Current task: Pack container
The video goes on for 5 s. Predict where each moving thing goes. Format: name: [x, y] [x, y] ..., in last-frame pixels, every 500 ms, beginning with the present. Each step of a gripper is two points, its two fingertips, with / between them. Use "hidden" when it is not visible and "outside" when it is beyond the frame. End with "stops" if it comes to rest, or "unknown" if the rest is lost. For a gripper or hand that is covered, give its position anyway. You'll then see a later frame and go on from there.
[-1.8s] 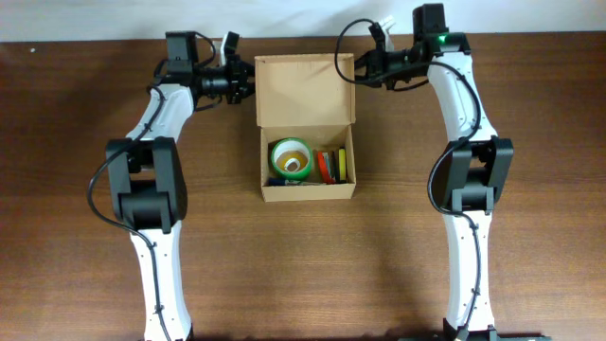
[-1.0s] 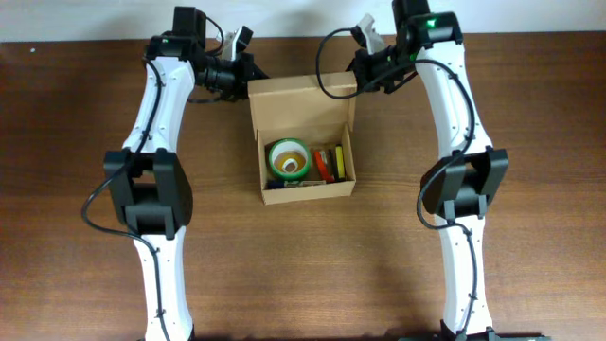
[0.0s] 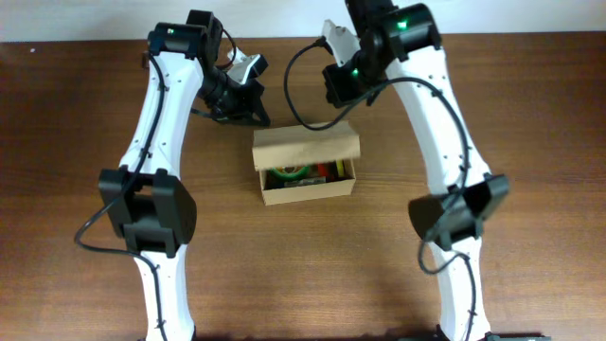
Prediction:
robot's left gripper: [270, 122]/[270, 122] [267, 128]/[267, 128] [282, 163]/[282, 163] [283, 173]/[283, 173] [281, 161]/[281, 161] [195, 47]/[195, 47] [113, 60]/[168, 54] stops
robot's right gripper: [330, 98]/[330, 98] [355, 126]/[355, 126] [353, 154]/[353, 154] [353, 172]/[353, 172] [348, 149]/[348, 149] [418, 56]/[418, 56] [422, 55]/[468, 57] [421, 55]/[468, 57] [428, 2]/[478, 1] [445, 68]/[506, 58] [441, 200]/[502, 187]

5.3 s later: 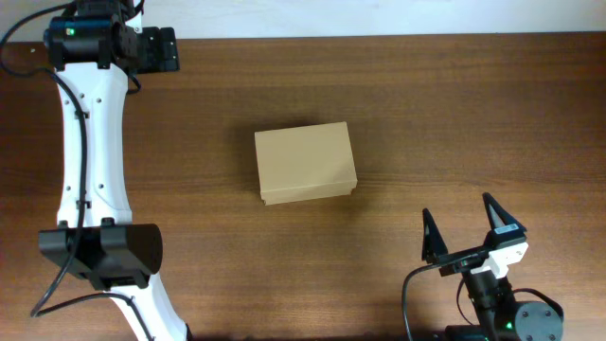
robot's left gripper: [113, 61]/[168, 54] [113, 61]/[168, 54] [113, 61]/[168, 54] [113, 61]/[168, 54] [120, 59]/[183, 56] [123, 189]/[186, 185] [166, 230]/[216, 230] [152, 240]/[202, 233] stops
robot's right gripper: [427, 209]/[483, 194] [417, 204]/[469, 190] [409, 212]/[457, 199] stops

